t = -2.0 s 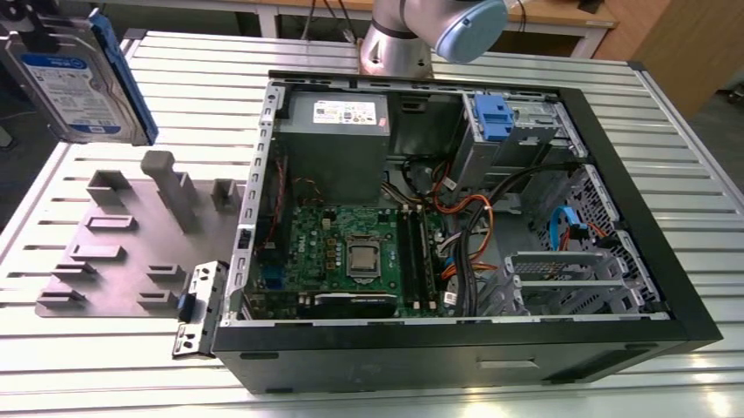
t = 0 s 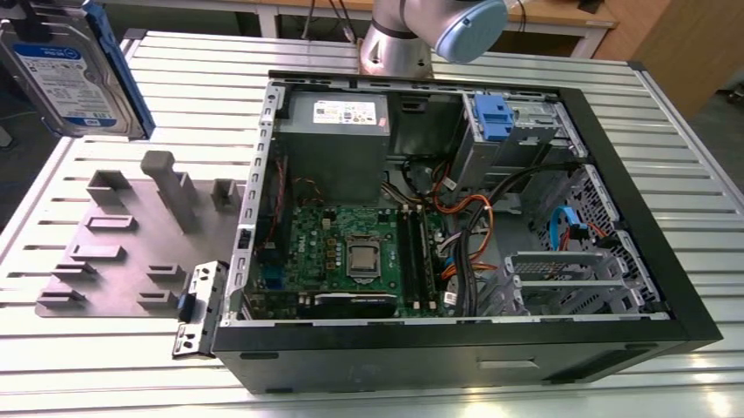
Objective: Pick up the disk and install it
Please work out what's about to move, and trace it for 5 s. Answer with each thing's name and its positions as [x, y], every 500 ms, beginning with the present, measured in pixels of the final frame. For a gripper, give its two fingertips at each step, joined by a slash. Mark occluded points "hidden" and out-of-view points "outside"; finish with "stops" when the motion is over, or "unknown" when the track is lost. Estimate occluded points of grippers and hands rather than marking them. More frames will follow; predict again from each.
hard disk in blue caddy: [74, 72] [72, 68] [69, 63] [67, 59] [64, 55] [63, 52] [62, 49] [57, 41] [54, 36] stops
black two-finger gripper: [34, 41]/[43, 33] [31, 35]/[40, 27] [27, 28]/[37, 21] [24, 22]/[33, 15] [21, 16]/[30, 9] [19, 13]/[29, 6] [17, 10]/[27, 3] outside outside outside outside

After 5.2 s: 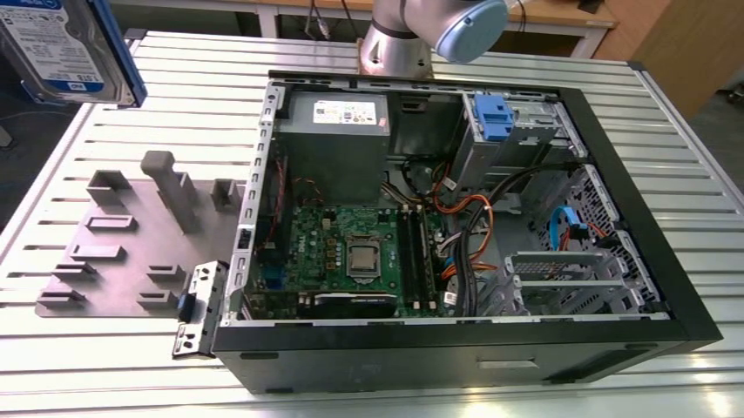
hard disk in blue caddy: [58, 35] [79, 36] [100, 37] [121, 38] [143, 40] [166, 41] [189, 43] [211, 45] [234, 46] [255, 47] [264, 47]
black two-finger gripper: outside outside outside outside outside outside outside outside [222, 2]/[225, 0] [245, 4]/[247, 0] [255, 5]/[258, 0]

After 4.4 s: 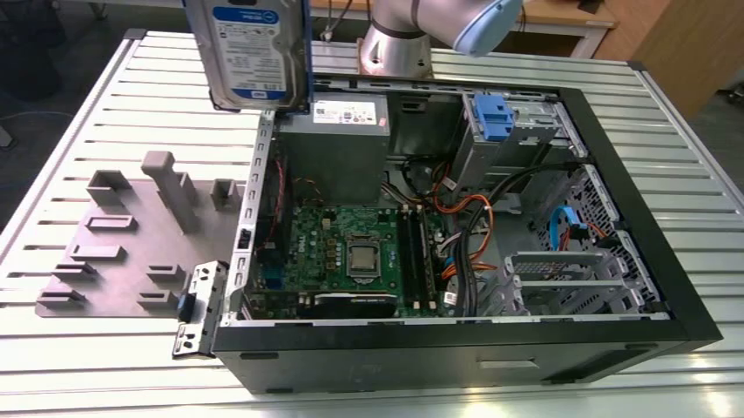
hard disk in blue caddy: [253, 46] [262, 47] [267, 48] [268, 48] [269, 48] [288, 49] [311, 50] [334, 52] [356, 53] [374, 55] [395, 56]
black two-finger gripper: [243, 3]/[245, 0] [253, 5]/[255, 0] [259, 6]/[262, 0] [260, 6]/[262, 0] [262, 6]/[265, 0] [284, 8]/[286, 1] [311, 10]/[312, 1] [335, 12]/[335, 3] [359, 14]/[359, 4] [379, 15]/[378, 6] [403, 17]/[402, 8]

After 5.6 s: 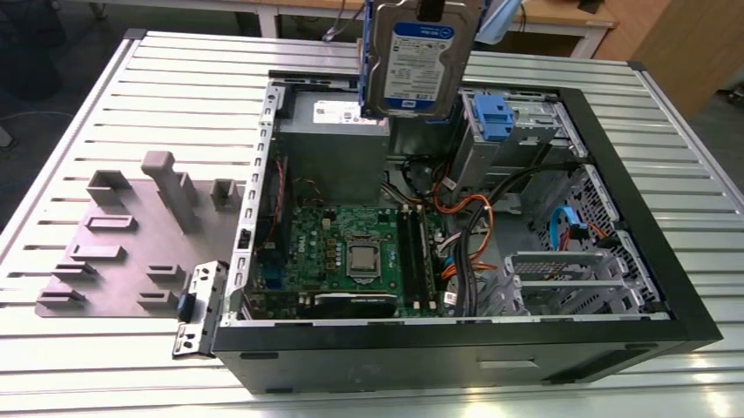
hard disk in blue caddy: [418, 58] [421, 58] [422, 60] [422, 63] [424, 71] [427, 80] [430, 93] [433, 105] [436, 118] [439, 131] [441, 139]
black two-finger gripper: [430, 20]/[428, 10] [432, 20]/[430, 11] [434, 22]/[432, 12] [435, 25]/[432, 15] [437, 33]/[434, 22] [439, 44]/[437, 31] [442, 57]/[440, 43] [446, 70]/[444, 55] [451, 84]/[447, 68] [455, 97]/[451, 81] [458, 106]/[454, 89]

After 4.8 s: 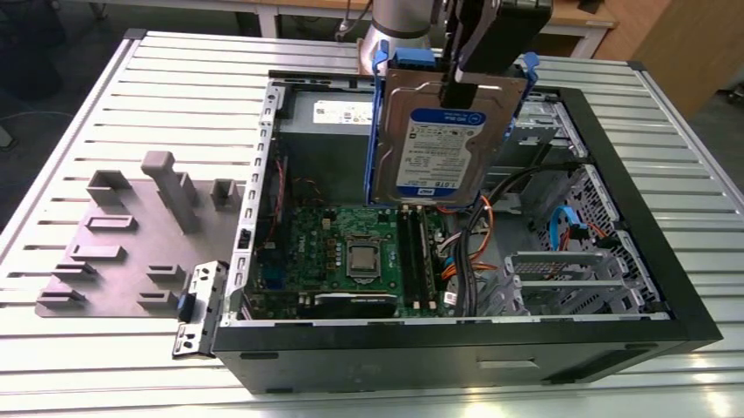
hard disk in blue caddy: [441, 138] [441, 140] [441, 141] [442, 142] [444, 150] [448, 162] [453, 175] [459, 186] [481, 190] [503, 193] [526, 195]
black two-finger gripper: [458, 106]/[453, 88] [458, 107]/[454, 90] [459, 108]/[454, 91] [459, 110]/[454, 92] [461, 118]/[456, 100] [464, 132]/[460, 112] [470, 145]/[465, 125] [478, 157]/[472, 136] [502, 161]/[496, 140] [527, 166]/[520, 144] [553, 169]/[545, 147]

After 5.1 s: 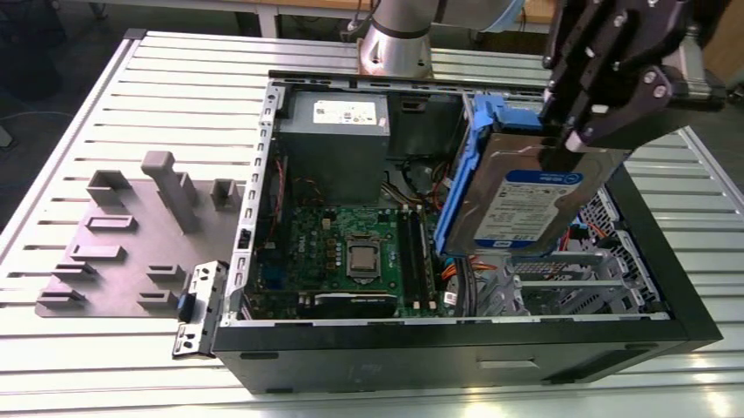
hard disk in blue caddy: [530, 195] [549, 201] [567, 208] [590, 213] [606, 216] [617, 217] [623, 218] [619, 222] [614, 227] [609, 233] [603, 239]
black two-finger gripper: [558, 170]/[550, 147] [580, 176]/[571, 154] [600, 183]/[591, 161] [626, 190]/[616, 167] [645, 194]/[634, 171] [659, 196]/[648, 173] [665, 199]/[653, 175] [660, 203]/[648, 180] [653, 208]/[642, 186] [645, 215]/[635, 193] [637, 222]/[628, 200]

